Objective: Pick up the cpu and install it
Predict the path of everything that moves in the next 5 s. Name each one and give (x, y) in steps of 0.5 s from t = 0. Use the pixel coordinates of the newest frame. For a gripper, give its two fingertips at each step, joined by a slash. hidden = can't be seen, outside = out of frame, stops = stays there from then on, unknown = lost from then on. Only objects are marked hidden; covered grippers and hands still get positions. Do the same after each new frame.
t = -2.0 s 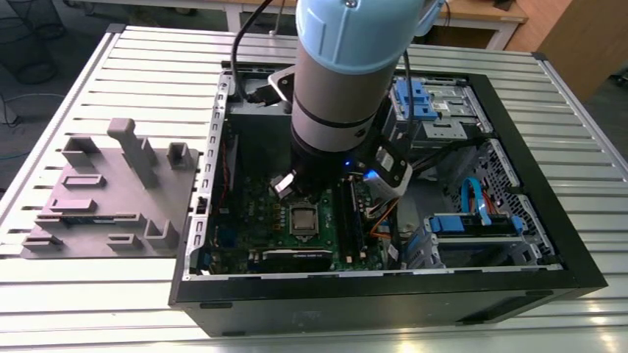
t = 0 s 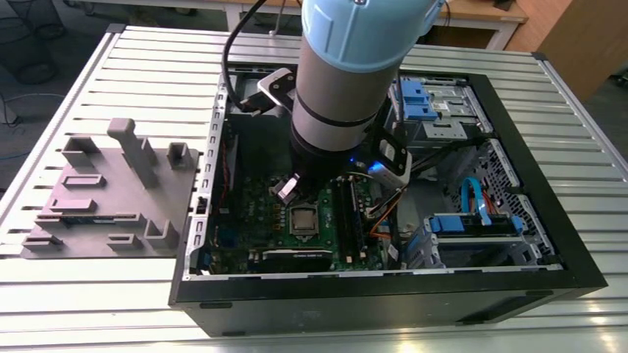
gripper: (313, 201)/(313, 201) (313, 200)/(313, 201) (314, 198)/(313, 198) (314, 194)/(314, 195) (315, 190)/(314, 191) (315, 187)/(315, 187) (318, 185)/(317, 186) (322, 183)/(321, 183) (324, 181)/(324, 181) (326, 179)/(325, 179) (327, 176)/(326, 177)

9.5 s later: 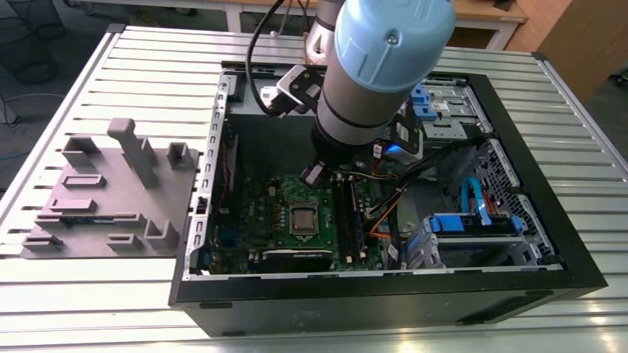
gripper: (329, 175)/(329, 176) (329, 176)/(329, 177) (329, 177)/(329, 177) (329, 177)/(329, 178) (328, 179)/(328, 180) (328, 184)/(328, 185) (329, 190)/(328, 191) (329, 196)/(329, 196) stops

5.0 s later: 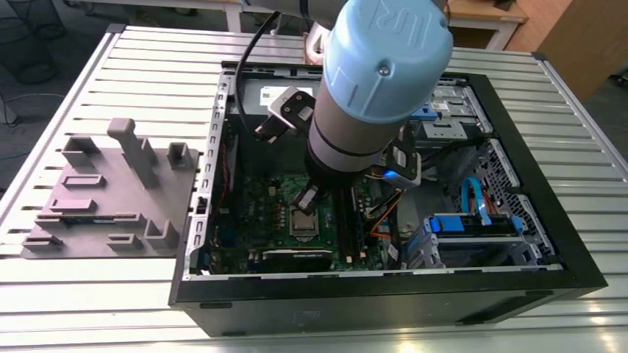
gripper: (325, 196)/(325, 197) (326, 199)/(326, 199) (326, 201)/(326, 201) (324, 202)/(324, 202) (323, 204)/(323, 204) (324, 206)/(324, 207) stops

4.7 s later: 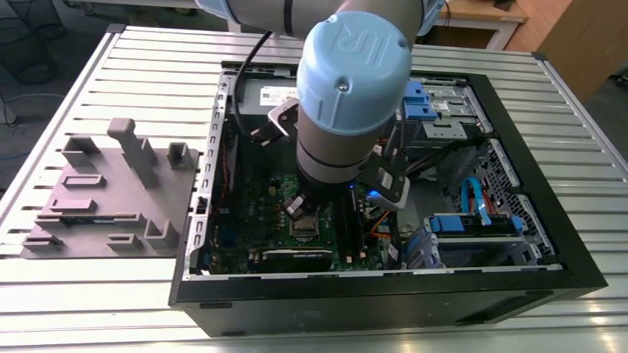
gripper: (323, 210)/(323, 210) (322, 210)/(322, 210) (322, 210)/(322, 210) (322, 212)/(321, 213) (322, 215)/(321, 215) (322, 217)/(321, 217) (322, 219)/(321, 219) (322, 220)/(322, 220) (323, 221)/(323, 221) stops

